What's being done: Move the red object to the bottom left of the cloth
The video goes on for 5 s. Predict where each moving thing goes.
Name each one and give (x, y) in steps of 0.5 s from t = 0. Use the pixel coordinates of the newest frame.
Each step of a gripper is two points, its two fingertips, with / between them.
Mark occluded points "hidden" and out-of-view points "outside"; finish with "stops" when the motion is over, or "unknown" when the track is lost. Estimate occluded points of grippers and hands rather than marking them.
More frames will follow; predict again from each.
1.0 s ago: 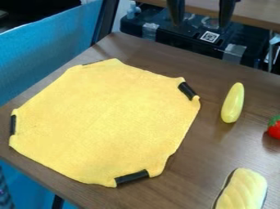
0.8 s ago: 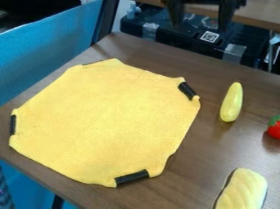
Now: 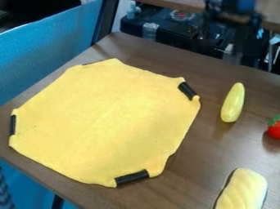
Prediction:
red toy strawberry: (277, 127) (277, 127) (277, 127) (277, 127) (277, 127) (278, 127) (278, 127) (278, 126) (278, 125) (254, 106) (207, 76)
black robot gripper: (201, 52)/(243, 63) (226, 74)/(249, 84) (242, 83)/(259, 97) (255, 88)/(270, 108) (265, 98)/(277, 120) (271, 109)/(278, 132) (272, 114)/(278, 137) (274, 117)/(278, 136) (274, 118)/(278, 133) (247, 100)/(265, 118) (200, 73)/(218, 86)

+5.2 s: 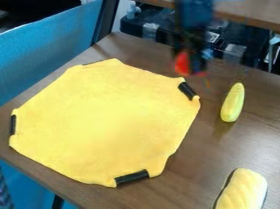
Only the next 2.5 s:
red toy strawberry: (189, 64) (119, 51) (72, 57) (37, 70) (31, 100) (25, 107)
black robot gripper: (181, 62)/(199, 73) (113, 50)/(128, 60) (67, 55)/(78, 65) (35, 69)/(41, 79) (32, 99)/(35, 110) (26, 110)/(28, 121)

